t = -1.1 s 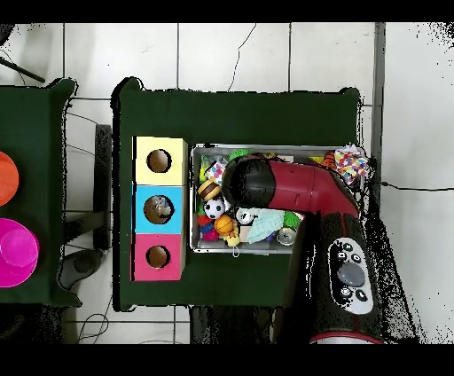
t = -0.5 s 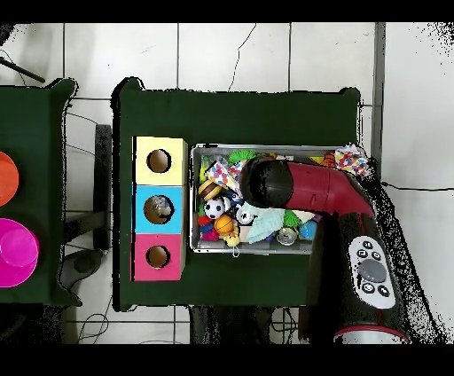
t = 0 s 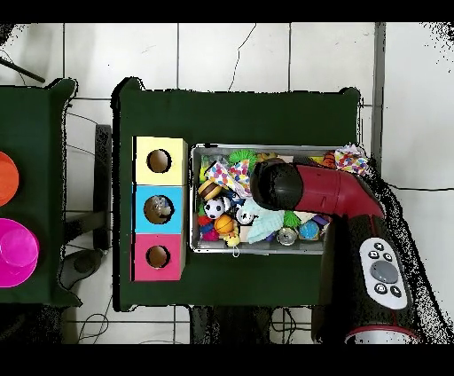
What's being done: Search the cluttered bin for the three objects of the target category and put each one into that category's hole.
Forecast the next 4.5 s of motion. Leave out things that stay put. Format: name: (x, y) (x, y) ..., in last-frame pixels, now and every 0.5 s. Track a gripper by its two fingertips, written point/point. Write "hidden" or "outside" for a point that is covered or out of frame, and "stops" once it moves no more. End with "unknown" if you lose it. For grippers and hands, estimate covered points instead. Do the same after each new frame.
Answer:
gripper: (270, 167)/(285, 166) (268, 170)/(283, 169) (267, 171)/(281, 170) (270, 176)/(284, 175) (271, 175)/(285, 174) (265, 174)/(279, 172) (246, 167)/(260, 164) (239, 163)/(253, 159) (240, 162)/(253, 158) (240, 159)/(253, 156)

